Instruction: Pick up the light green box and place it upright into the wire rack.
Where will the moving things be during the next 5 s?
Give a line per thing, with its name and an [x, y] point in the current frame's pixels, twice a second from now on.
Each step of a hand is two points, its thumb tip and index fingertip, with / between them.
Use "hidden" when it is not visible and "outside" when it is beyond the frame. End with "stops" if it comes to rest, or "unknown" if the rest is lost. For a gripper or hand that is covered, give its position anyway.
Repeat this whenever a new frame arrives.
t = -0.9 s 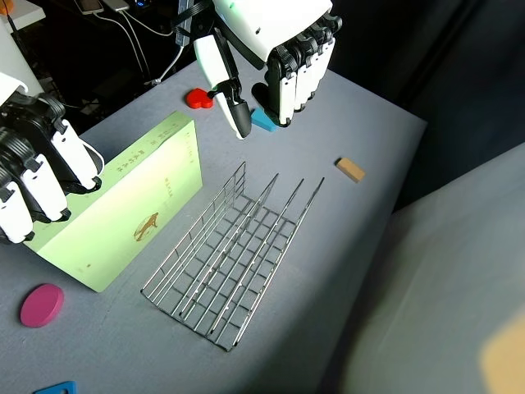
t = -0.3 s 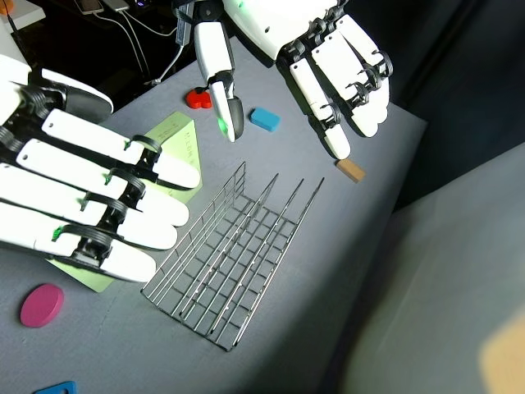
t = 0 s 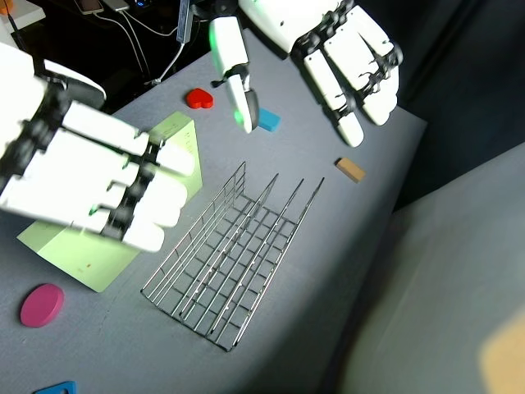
light green box: [117, 201] [117, 201] [117, 201] [117, 201] [118, 202] [119, 202] [107, 203] [107, 190] [132, 180] [163, 174] [183, 171]
left robot hand: [103, 99]/[192, 165] [120, 109]/[204, 129] [131, 126]/[220, 135] [131, 146]/[221, 156] [131, 157]/[205, 168] [131, 162]/[178, 175] [121, 164]/[158, 177] [112, 142]/[163, 158] [127, 111]/[185, 122] [164, 111]/[221, 121] [187, 114]/[243, 123]
right robot hand: [250, 131]/[356, 144] [286, 112]/[387, 118] [294, 100]/[386, 108] [297, 94]/[390, 100] [297, 92]/[389, 98] [295, 93]/[385, 101] [294, 92]/[385, 101] [300, 88]/[393, 94] [306, 83]/[395, 86] stops

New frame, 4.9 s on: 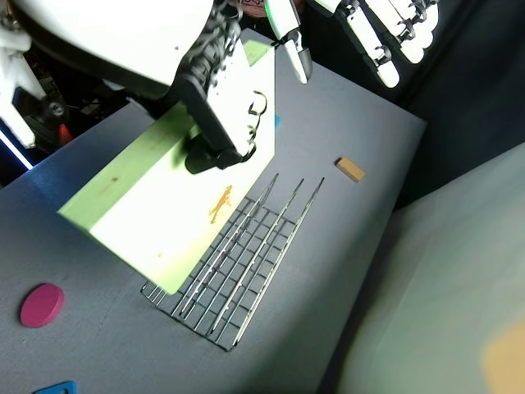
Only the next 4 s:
light green box: [181, 167] [190, 183] [204, 198] [203, 212] [202, 227] [204, 227] [207, 224] stops
left robot hand: [185, 109]/[242, 118] [195, 131]/[249, 142] [208, 154]/[258, 163] [207, 174]/[254, 182] [207, 195]/[249, 201] [205, 194]/[258, 199] [202, 186]/[271, 190] [151, 195]/[219, 194] [88, 208]/[152, 200]
right robot hand: [306, 82]/[393, 86] [303, 82]/[389, 87] [304, 80]/[390, 85] [302, 82]/[389, 87] [301, 83]/[387, 88] [296, 87]/[384, 95] [291, 92]/[380, 102] [283, 98]/[371, 111] [273, 105]/[360, 120]

